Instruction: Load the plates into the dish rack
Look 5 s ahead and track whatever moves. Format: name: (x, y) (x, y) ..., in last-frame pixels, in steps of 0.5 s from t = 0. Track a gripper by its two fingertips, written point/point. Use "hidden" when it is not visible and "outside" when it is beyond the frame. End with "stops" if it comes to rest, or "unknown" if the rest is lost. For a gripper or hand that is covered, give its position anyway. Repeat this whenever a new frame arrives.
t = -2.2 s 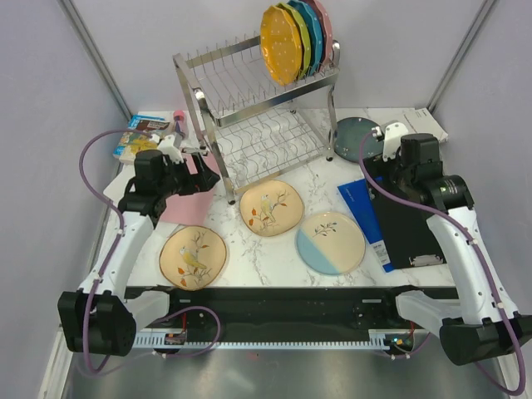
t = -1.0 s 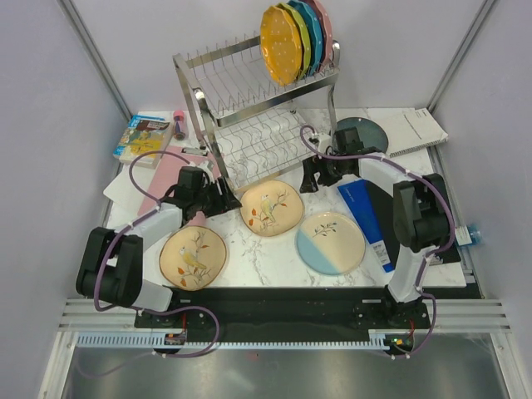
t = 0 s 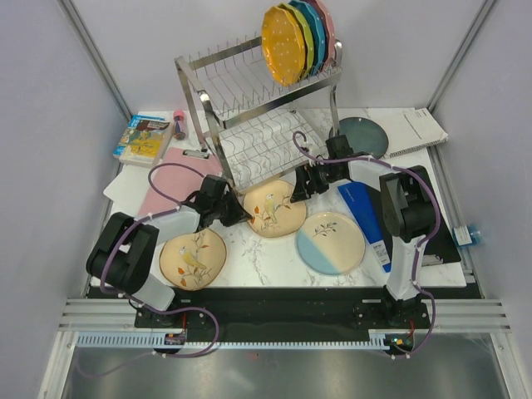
beige plate with bird pattern: (275, 209) (275, 217) (276, 219) (282, 208) (299, 181) (300, 107) (291, 29) (268, 31) (276, 25) (274, 32) (269, 43)
robot's left gripper: (250, 218)/(250, 218) (250, 225)/(250, 225) (250, 224)/(250, 224) (232, 216)/(249, 212) (227, 209)/(245, 210) (221, 206)/(239, 209) (222, 199)/(240, 202) stops
robot's right gripper: (292, 201)/(304, 195) (289, 207)/(297, 203) (296, 213)/(296, 213) (296, 191)/(296, 191) (318, 166)/(318, 166) (346, 100)/(346, 100) (328, 30)/(328, 30) (306, 31)/(306, 31) (305, 37)/(305, 37) (303, 44)/(303, 44) (292, 54)/(292, 54)

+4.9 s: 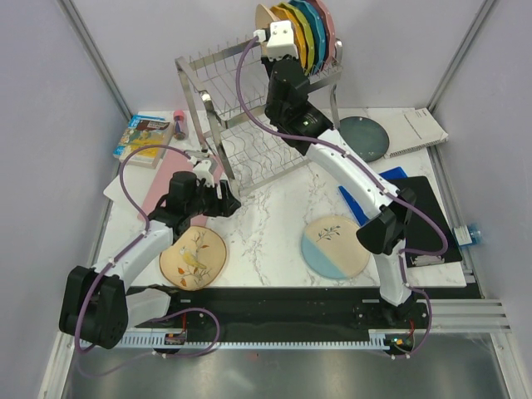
beige plate with bird pattern: (193, 258) (193, 258) (193, 258) (193, 258) (193, 258) (193, 258) (193, 257) (195, 255) (205, 237) (216, 240) (217, 240)
robot's left gripper: (223, 201)/(240, 203) (221, 203)/(239, 205) (221, 204)/(238, 205) (222, 204)/(239, 206) (188, 181)/(213, 182) (128, 224)/(149, 215) (157, 258)/(171, 253) (173, 248)/(175, 247) (185, 223)/(186, 222) (194, 227)/(194, 227) (198, 222)/(198, 223)
robot's right gripper: (293, 54)/(293, 54) (290, 54)/(290, 54) (287, 55)/(287, 55) (272, 51)/(288, 48) (273, 54)/(302, 46) (280, 176)/(305, 160) (269, 235)/(287, 232) (251, 236)/(268, 236) (241, 239)/(258, 240) (235, 239)/(252, 240) (230, 236)/(246, 237)

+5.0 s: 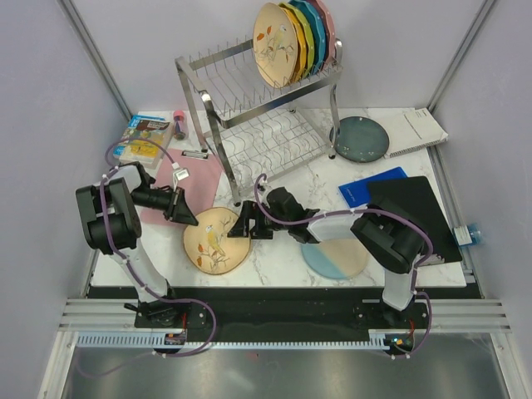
beige plate with bird pattern: (217, 240) (216, 245) (224, 244) (242, 228) (235, 144) (252, 38) (265, 25) (269, 25) (257, 37) (256, 35) (262, 32)
robot's left gripper: (198, 223)/(199, 223) (201, 225)/(201, 225) (205, 225)/(205, 226) (195, 209)/(198, 211) (186, 204)/(191, 208) (186, 207)/(191, 210) (195, 205)/(200, 207) (197, 207)/(201, 208) stops
robot's right gripper: (229, 236)/(246, 237) (231, 243)/(239, 244) (232, 246)/(233, 246) (257, 224)/(259, 223) (248, 118)/(251, 113) (269, 38)/(274, 36) (292, 30)/(298, 29) (283, 43)/(288, 42) (276, 48)/(281, 47) (273, 45)/(278, 43) (280, 38)/(285, 37)

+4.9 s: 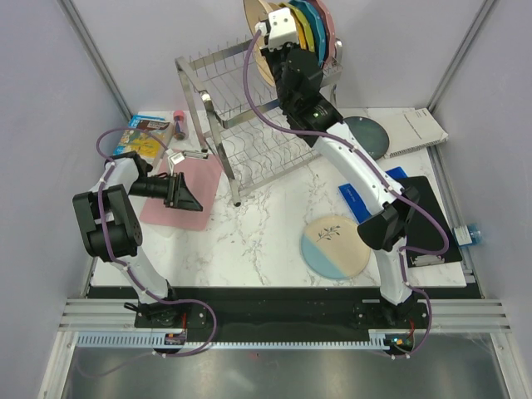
beige plate with bird pattern: (263, 29) (254, 51) (255, 50) (259, 52) stops
cream and blue plate with twig pattern: (335, 247) (335, 247) (335, 247) (335, 247) (335, 247) (335, 247) (335, 247) (335, 247) (335, 247) (335, 247) (323, 247)
robot's left gripper: (199, 209)/(203, 209) (200, 210)/(203, 209) (200, 210)/(204, 210) (201, 211)/(205, 211) (196, 189)/(203, 191) (231, 195)/(240, 212) (265, 234)/(280, 243) (279, 243)/(295, 250) (291, 246)/(305, 249) (295, 240)/(301, 241) (287, 237)/(290, 238)
robot's right gripper: (280, 38)/(285, 36) (274, 55)/(279, 54) (273, 55)/(278, 54) (267, 36)/(286, 32) (293, 30)/(336, 20) (312, 171)/(340, 154) (345, 200)/(374, 191) (346, 209)/(374, 197) (344, 220)/(368, 204) (351, 242)/(366, 218) (348, 240)/(362, 215)

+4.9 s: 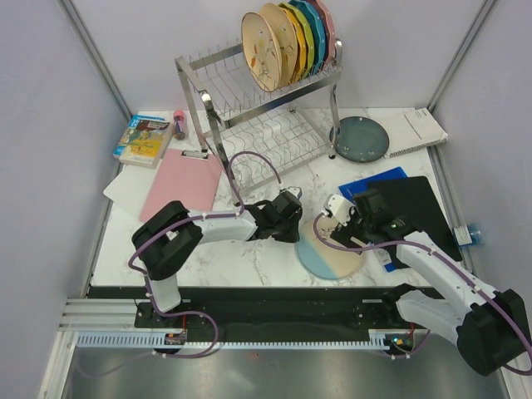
cream and blue plate with twig pattern: (330, 248) (301, 243) (287, 241) (289, 243) (300, 242) (304, 236) (319, 165) (305, 78) (264, 47) (247, 41) (247, 37)
robot's left gripper: (294, 238)/(297, 238) (264, 236)/(268, 236) (248, 232)/(261, 232) (259, 240)/(259, 240) (268, 242)/(268, 242) (268, 241)/(269, 240) (241, 216)/(254, 219) (220, 200)/(234, 206) (208, 199)/(221, 202) stops
robot's right gripper: (349, 241)/(363, 216) (341, 232)/(358, 213) (322, 232)/(331, 223) (315, 241)/(321, 240) (305, 236)/(312, 242) (310, 231)/(311, 231) (335, 176)/(337, 173) (318, 78)/(322, 74) (261, 63)/(266, 60) (260, 54)/(265, 51) (256, 54)/(260, 52)

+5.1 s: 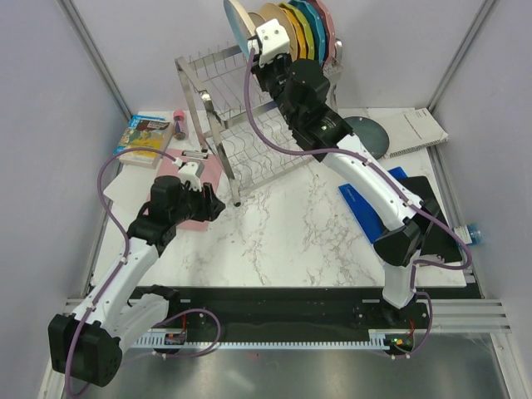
cream and blue plate with twig pattern: (247, 36) (256, 23) (253, 34) (246, 50) (243, 52) (240, 55) (245, 53) (253, 52) stops
robot's left gripper: (212, 202)/(224, 204) (213, 203)/(225, 205) (213, 205)/(225, 207) (213, 207)/(224, 209) (213, 209)/(225, 211) (214, 209)/(226, 210) (214, 208)/(226, 209) (214, 207)/(226, 209) (210, 202)/(226, 204) (215, 176)/(239, 188) (231, 207)/(250, 221)
robot's right gripper: (258, 49)/(263, 46) (268, 43)/(273, 41) (264, 49)/(268, 47) (256, 61)/(260, 58) (256, 59)/(260, 57) (253, 59)/(263, 53) (258, 54)/(269, 48) (258, 49)/(278, 41) (255, 34)/(293, 18) (386, 47)/(428, 43) (386, 119)/(406, 122)

